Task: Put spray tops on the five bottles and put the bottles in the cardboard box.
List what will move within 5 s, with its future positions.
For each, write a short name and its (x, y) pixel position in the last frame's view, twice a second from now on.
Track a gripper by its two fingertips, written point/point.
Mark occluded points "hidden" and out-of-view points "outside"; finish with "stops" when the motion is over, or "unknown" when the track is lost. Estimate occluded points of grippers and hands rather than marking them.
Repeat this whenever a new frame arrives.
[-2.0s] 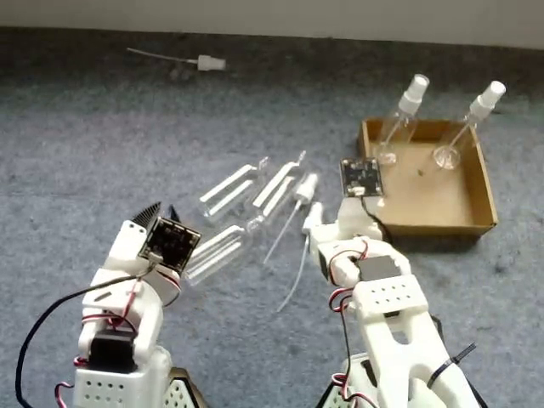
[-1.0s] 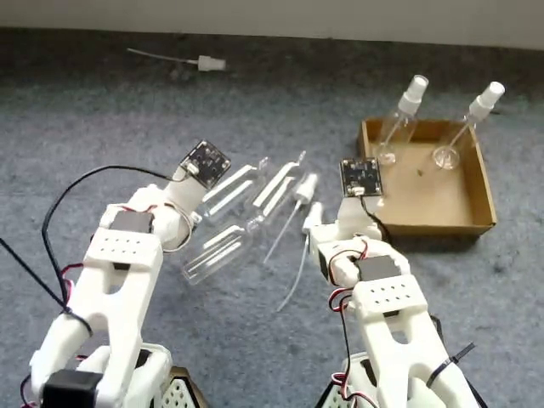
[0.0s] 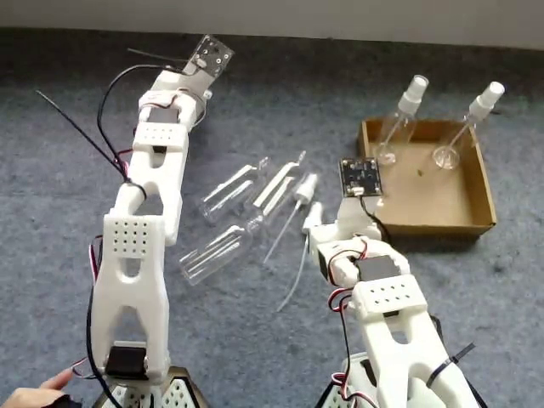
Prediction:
left gripper: (179, 92)/(191, 97) (176, 89)/(187, 94) (173, 86)/(183, 90) (169, 82)/(178, 87) (158, 93)/(168, 97) (126, 84)/(137, 87) (94, 88)/(105, 90) (73, 117)/(85, 119) (78, 177)/(89, 178) (95, 236)/(106, 237) (103, 253)/(114, 255)

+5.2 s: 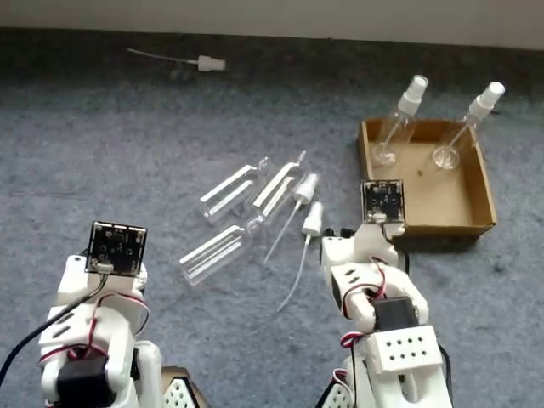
clear plastic bottle: (220, 252) (220, 252) (220, 252) (220, 252) (220, 252) (220, 252) (220, 252) (228, 296) (242, 362) (256, 385) (254, 390)
left gripper: (104, 248)/(115, 251) (143, 239)/(153, 242) (142, 259)/(153, 262) (142, 279)/(152, 282) (137, 289)/(148, 291) (133, 291)/(143, 292) stops
right gripper: (329, 229)/(343, 229) (331, 225)/(343, 225) (333, 230)/(349, 229) (336, 234)/(355, 233) (305, 237)/(333, 235) (250, 239)/(286, 236) (212, 248)/(250, 244) (212, 260)/(250, 256) (234, 266)/(270, 260) (272, 266)/(302, 246) (297, 318)/(314, 288)

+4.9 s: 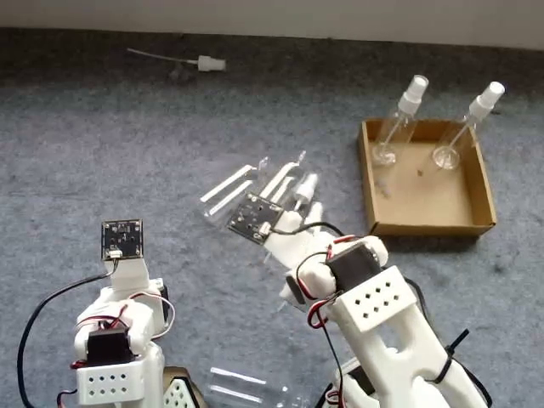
clear plastic bottle: (254, 391) (252, 388) (252, 389) (252, 394) (247, 394) (241, 385) (237, 391) (229, 378) (241, 314) (294, 243) (336, 224)
left gripper: (132, 291)/(142, 292) (132, 291)/(142, 292) (119, 295)/(129, 293) (97, 301)/(106, 297) (97, 301)/(106, 297) (93, 304)/(102, 299) stops
right gripper: (299, 309)/(319, 279) (286, 357)/(296, 324) (274, 387)/(281, 352) (264, 405)/(271, 369) (262, 406)/(269, 372) (254, 403)/(260, 371) (254, 405)/(260, 376) (252, 395)/(260, 367) (261, 345)/(279, 319) (297, 279)/(325, 265) (327, 254)/(358, 248)

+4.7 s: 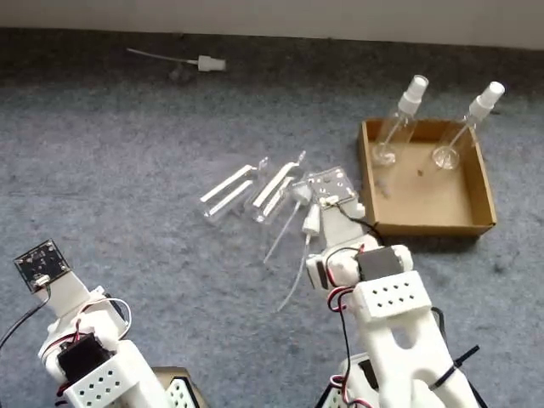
clear plastic bottle: (316, 221) (349, 225) (334, 242) (347, 244) (353, 244) (353, 244) (353, 244) (353, 244) (353, 244) (353, 244) (348, 245)
right gripper: (313, 258)/(343, 248) (337, 251)/(367, 247) (325, 267)/(355, 262) (328, 259)/(367, 252) (335, 238)/(374, 231) (318, 216)/(357, 210) (297, 182)/(336, 176) (329, 189)/(367, 185) (341, 209)/(378, 202) (365, 252)/(397, 239) (360, 272)/(388, 253)

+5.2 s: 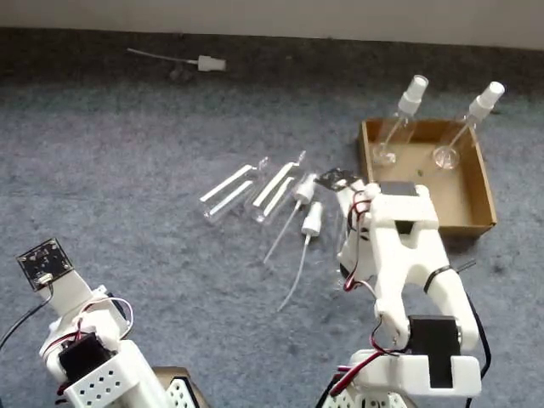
clear plastic bottle: (345, 247) hidden hidden (335, 263) (335, 263) (335, 263) (335, 264) (335, 261) (334, 248) (336, 234) (345, 224)
left gripper: (93, 304)/(102, 299) (93, 304)/(102, 299) (93, 304)/(102, 299) (93, 304)/(102, 299) (93, 304)/(102, 299) (93, 304)/(102, 299) (93, 304)/(102, 299) (93, 304)/(102, 299) (90, 299)/(100, 294) (97, 281)/(107, 280) (123, 255)/(133, 261)
right gripper: (352, 277)/(378, 255) (316, 283)/(335, 255) (314, 276)/(329, 246) (317, 273)/(327, 239) (335, 280)/(338, 244) (336, 284)/(336, 247) (336, 284)/(334, 249) (329, 275)/(331, 245) (324, 257)/(338, 232) (321, 236)/(350, 222) (327, 218)/(363, 215)

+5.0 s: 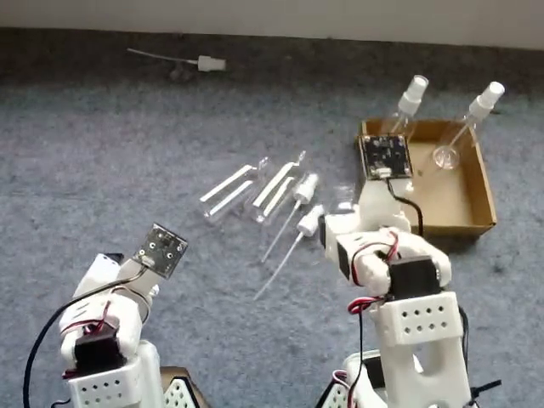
clear plastic bottle: (345, 224) (349, 241) (364, 240) (374, 241) (383, 242) (383, 242) (383, 242) (377, 242) (345, 239) (313, 236) (294, 234)
white spray top with tube: (296, 241) (296, 241) (296, 241) (296, 241) (296, 241) (293, 235) (290, 229) (284, 219) (266, 190) (249, 162) (238, 145)
left gripper: (123, 255)/(133, 261) (152, 248)/(159, 254) (173, 233)/(184, 247) (238, 218)/(248, 236) (298, 200)/(308, 221) (302, 205)/(313, 225) (306, 210)/(317, 227) (302, 200)/(311, 212) (282, 162)/(295, 172) (262, 123)/(280, 132) (250, 99)/(271, 108)
right gripper: (327, 218)/(363, 215) (328, 231)/(368, 229) (343, 225)/(385, 226) (352, 224)/(395, 226) (363, 224)/(404, 228) (363, 224)/(404, 228) (363, 224)/(404, 228) (356, 224)/(397, 226) (320, 220)/(361, 217) (285, 216)/(326, 208) (264, 214)/(305, 203)

